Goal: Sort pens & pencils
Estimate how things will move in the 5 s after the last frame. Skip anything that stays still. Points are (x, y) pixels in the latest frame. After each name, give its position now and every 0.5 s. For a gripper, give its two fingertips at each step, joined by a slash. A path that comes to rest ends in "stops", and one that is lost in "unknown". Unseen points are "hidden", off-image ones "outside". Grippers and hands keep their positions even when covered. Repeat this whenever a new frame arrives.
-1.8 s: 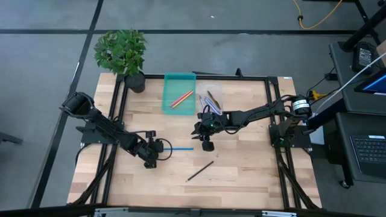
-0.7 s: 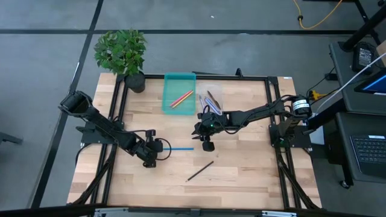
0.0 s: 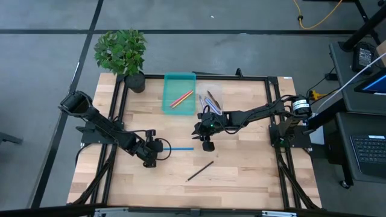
robot's right gripper: (193, 139)/(192, 135) (193, 139)/(192, 135) (193, 139)/(192, 135) (193, 139)/(192, 135) (193, 139)/(192, 135) (193, 139)/(192, 135) (193, 139)/(192, 135) (193, 139)/(192, 136) (192, 141)/(192, 137) (192, 149)/(192, 142) (185, 158)/(184, 150)

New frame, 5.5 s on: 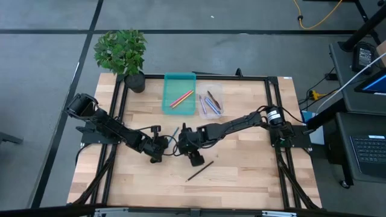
robot's left gripper: (166, 144)/(166, 144) (165, 144)/(165, 144) (162, 150)/(162, 150) (158, 154)/(158, 154) (155, 158)/(155, 158) (155, 158)/(155, 158) (155, 157)/(155, 157) (156, 157)/(156, 157) (156, 157)/(156, 157) (156, 157)/(156, 157) (159, 151)/(159, 151)
robot's right gripper: (186, 155)/(183, 147) (182, 143)/(178, 136) (179, 139)/(175, 132) (177, 140)/(173, 134) (175, 140)/(171, 134) (175, 142)/(172, 137) (177, 140)/(176, 137) (178, 139)/(177, 139) (177, 140)/(177, 140) (179, 140)/(179, 140) (180, 134)/(180, 134)

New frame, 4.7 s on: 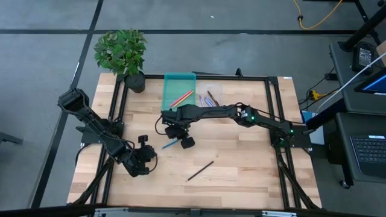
robot's left gripper: (157, 155)/(157, 155) (160, 149)/(160, 149) (159, 144)/(159, 144) (158, 141)/(158, 141) (158, 144)/(158, 144) (163, 147)/(163, 147) (159, 149)/(159, 149) (159, 147)/(159, 147) (161, 148)/(161, 148) stops
robot's right gripper: (179, 139)/(179, 139) (184, 134)/(184, 134) (186, 128)/(186, 127) (172, 125)/(172, 124) (167, 123)/(166, 122) (181, 126)/(181, 125) stops

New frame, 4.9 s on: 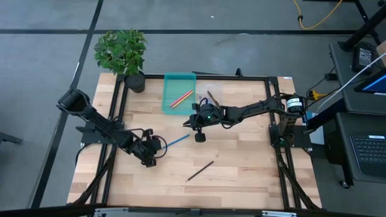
blue pencil: (176, 142) (176, 142) (176, 142) (177, 142) (177, 142) (177, 142) (177, 142) (177, 142) (177, 138) (178, 122) (185, 86)
robot's right gripper: (184, 126)/(183, 125) (184, 126)/(183, 125) (184, 126)/(183, 125) (183, 129)/(183, 125) (187, 136)/(186, 130) (184, 141)/(183, 136) (185, 144)/(184, 139) (185, 140)/(184, 139) (185, 137)/(185, 137) (186, 125)/(186, 124) (191, 92)/(191, 92)

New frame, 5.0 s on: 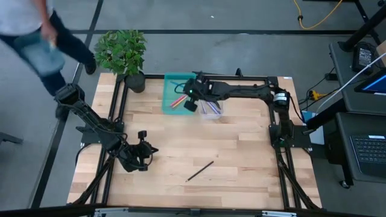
blue pencil: (185, 86) (183, 88) (180, 93) (179, 104) stops
robot's left gripper: (159, 150)/(159, 150) (159, 150)/(159, 150) (159, 150)/(159, 150) (160, 145)/(160, 145) (168, 143)/(168, 143) (182, 152)/(182, 152) (194, 172)/(194, 172) (193, 178)/(193, 178) (194, 183)/(194, 183) (199, 177)/(199, 177) (194, 170)/(194, 170)
robot's right gripper: (191, 92)/(191, 92) (188, 94)/(188, 93) (185, 97)/(187, 95) (187, 97)/(189, 93) (202, 108)/(203, 104) (215, 128)/(215, 123) (218, 129)/(219, 125) (220, 133)/(220, 128) stops

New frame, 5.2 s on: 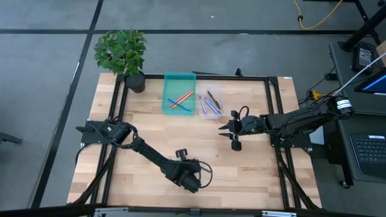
robot's left gripper: (190, 163)/(190, 163) (194, 171)/(194, 171) (196, 170)/(196, 174) (194, 164)/(194, 168) (195, 159)/(194, 163) (197, 159)/(195, 163) (196, 164)/(194, 167) (195, 164)/(194, 168) (194, 165)/(193, 169) stops
robot's right gripper: (219, 134)/(219, 129) (219, 135)/(219, 130) (219, 135)/(219, 131) (220, 136)/(220, 131) (223, 136)/(223, 132) (224, 142)/(224, 138) stops

